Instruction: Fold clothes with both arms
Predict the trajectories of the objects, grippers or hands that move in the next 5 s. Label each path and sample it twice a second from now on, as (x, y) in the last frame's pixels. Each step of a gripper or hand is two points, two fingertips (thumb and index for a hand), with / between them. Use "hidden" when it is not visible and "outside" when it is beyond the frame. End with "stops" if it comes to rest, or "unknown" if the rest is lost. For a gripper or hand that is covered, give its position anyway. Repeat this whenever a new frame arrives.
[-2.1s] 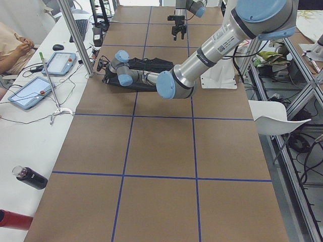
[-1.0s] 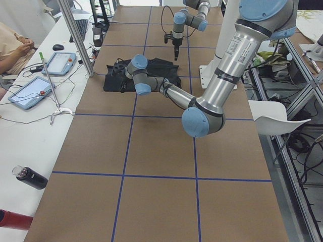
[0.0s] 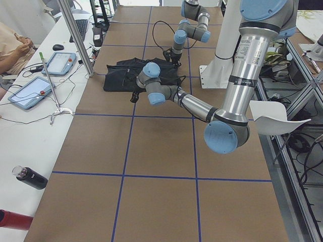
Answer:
robot's right gripper: (176, 68)/(174, 64) (178, 68)/(176, 64) (178, 68)/(176, 65) (179, 68)/(176, 65) (177, 67)/(177, 67) (175, 63)/(175, 63) (178, 57)/(178, 57) (179, 57)/(179, 56) (180, 58)/(177, 51) (176, 63)/(173, 54) (172, 63)/(168, 54)

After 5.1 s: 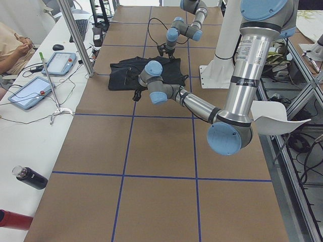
robot's left gripper: (134, 99)/(136, 86) (134, 99)/(136, 86) (134, 98)/(136, 86) (137, 100)/(139, 87) (138, 100)/(140, 87) (138, 100)/(140, 87) (138, 99)/(140, 87) (138, 98)/(140, 85) (137, 97)/(139, 84) (137, 95)/(139, 82) (136, 89)/(139, 76)
robot's right gripper: (172, 62)/(168, 54) (166, 57)/(162, 48) (164, 53)/(160, 45) (159, 62)/(156, 53) (159, 65)/(156, 57) (159, 63)/(156, 55) (158, 53)/(155, 45) (154, 55)/(151, 47) (143, 62)/(142, 53) (138, 58)/(136, 49) (136, 54)/(135, 46)

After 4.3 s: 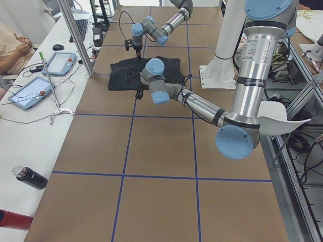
person's hand: (26, 45)/(30, 47) outside outside outside outside (9, 33)/(5, 29) (18, 38)/(18, 37) (26, 42)/(30, 44) stops
robot's left gripper: (137, 96)/(139, 83) (137, 93)/(140, 80) (132, 83)/(136, 70) (122, 71)/(127, 57) (122, 68)/(126, 54) (123, 64)/(127, 50) (124, 69)/(128, 55) (128, 73)/(132, 59) (131, 75)/(134, 61) (138, 77)/(140, 62) (138, 76)/(140, 62)
robot's right gripper: (140, 60)/(138, 52) (137, 56)/(135, 48) (135, 50)/(135, 43) (137, 45)/(137, 38) (143, 42)/(144, 36) (148, 43)/(152, 38) (150, 43)/(156, 39) (153, 47)/(160, 45) (161, 51)/(169, 50) (167, 55)/(175, 54) (168, 58)/(176, 56)

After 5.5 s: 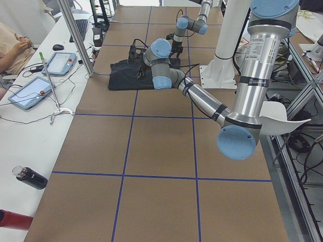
black shirt: (147, 74) (147, 74) (147, 74) (147, 74) (148, 74) (149, 73) (150, 72) (152, 71) stops
robot's left gripper: (138, 76)/(141, 61) (138, 76)/(141, 61) (138, 76)/(141, 62) (138, 77)/(141, 62) (138, 77)/(141, 62) (140, 75)/(141, 60) (154, 73)/(151, 58) (180, 77)/(174, 65) (188, 83)/(181, 74) (190, 84)/(185, 76) (191, 82)/(188, 77)
robot's right gripper: (170, 60)/(178, 58) (172, 62)/(179, 59) (173, 62)/(178, 60) (175, 62)/(176, 61) (176, 60)/(176, 60) (177, 58)/(177, 58) (178, 57)/(179, 57) (181, 55)/(181, 55) stops

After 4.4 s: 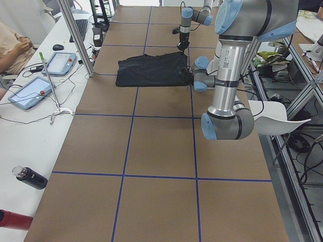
robot's left gripper: (189, 84)/(184, 76) (191, 83)/(187, 77) (192, 82)/(188, 78) (191, 82)/(189, 78) (190, 79)/(190, 79) (191, 78)/(191, 78) (193, 82)/(189, 77) stops

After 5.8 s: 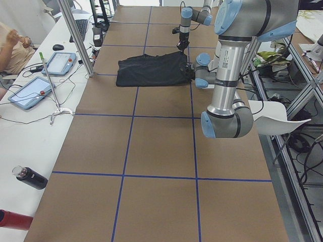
black shirt: (154, 70) (157, 69) (162, 68) (168, 66) (174, 65) (178, 63) (181, 62) (177, 64) (172, 67) (170, 68) (169, 69)
person's hand: (18, 37)/(16, 32) outside outside outside (13, 30)/(10, 27) (19, 37)/(20, 37) (26, 44)/(30, 46) stops
robot's left gripper: (188, 76)/(188, 76) (190, 73)/(190, 73) (193, 69)/(193, 69) (198, 62)/(198, 62) (206, 54)/(206, 54) (210, 48)/(210, 48) (207, 43)/(207, 43) (192, 45)/(192, 45) (173, 53)/(173, 53) (156, 61)/(156, 61) (136, 73)/(132, 66)
robot's right gripper: (183, 54)/(183, 54) (184, 52)/(184, 52) (189, 47)/(189, 47) (196, 42)/(197, 42) (202, 37)/(202, 37) (206, 32)/(206, 32) (200, 28)/(201, 28) (184, 32)/(184, 32) (173, 38)/(173, 38) (165, 45)/(165, 45) (145, 50)/(151, 47)

